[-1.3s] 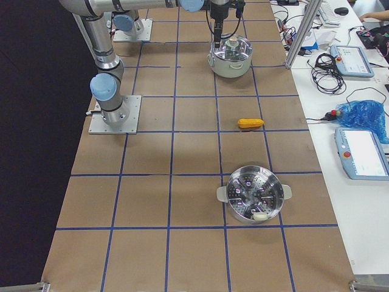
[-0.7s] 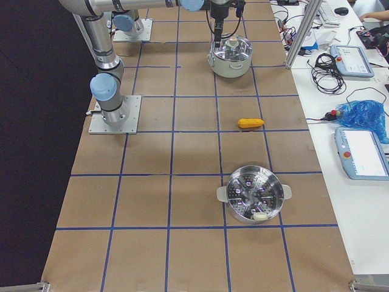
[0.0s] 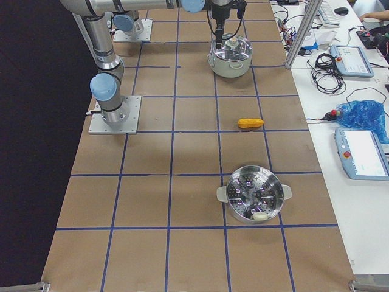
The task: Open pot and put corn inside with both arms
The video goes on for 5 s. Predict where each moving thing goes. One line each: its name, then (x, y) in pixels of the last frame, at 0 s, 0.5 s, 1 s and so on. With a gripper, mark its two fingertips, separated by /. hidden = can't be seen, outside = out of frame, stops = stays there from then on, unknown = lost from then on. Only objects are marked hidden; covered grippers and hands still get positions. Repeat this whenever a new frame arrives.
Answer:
yellow corn cob: (250, 123) (250, 123) (250, 123) (250, 123) (250, 123) (252, 119) (252, 107) (248, 75) (242, 60) (237, 58) (232, 57)
glass pot lid: (232, 47) (232, 47) (232, 47) (232, 47) (232, 47) (232, 47) (232, 43) (233, 29) (234, 22) (234, 20) (234, 18)
right gripper: (219, 49)/(218, 45) (233, 74)/(232, 70) (247, 100)/(246, 96) (255, 118)/(254, 113) (254, 125)/(254, 119) (255, 123)/(254, 118) (254, 111)/(253, 105) (248, 79)/(247, 74) (243, 65)/(242, 59) (238, 63)/(237, 58) (233, 61)/(232, 56)
left gripper: outside outside outside (236, 37)/(235, 32) (235, 41)/(234, 37) (234, 44)/(234, 40) (234, 41)/(234, 37) (235, 26)/(235, 23) (236, 19)/(235, 15) (236, 17)/(235, 13) (236, 15)/(235, 11)

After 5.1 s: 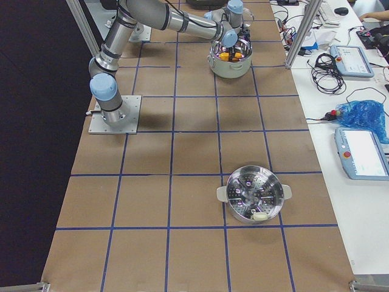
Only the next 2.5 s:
glass pot lid: (234, 17) (233, 22) (232, 28) stops
right gripper: (232, 60)/(231, 55) (228, 52)/(228, 47) (225, 44)/(225, 39) (213, 41)/(213, 37) (208, 42)/(208, 38) (208, 42)/(208, 38)
left gripper: (236, 15)/(235, 11) (236, 19)/(235, 15) (235, 23)/(235, 19) (231, 17)/(230, 13) outside outside

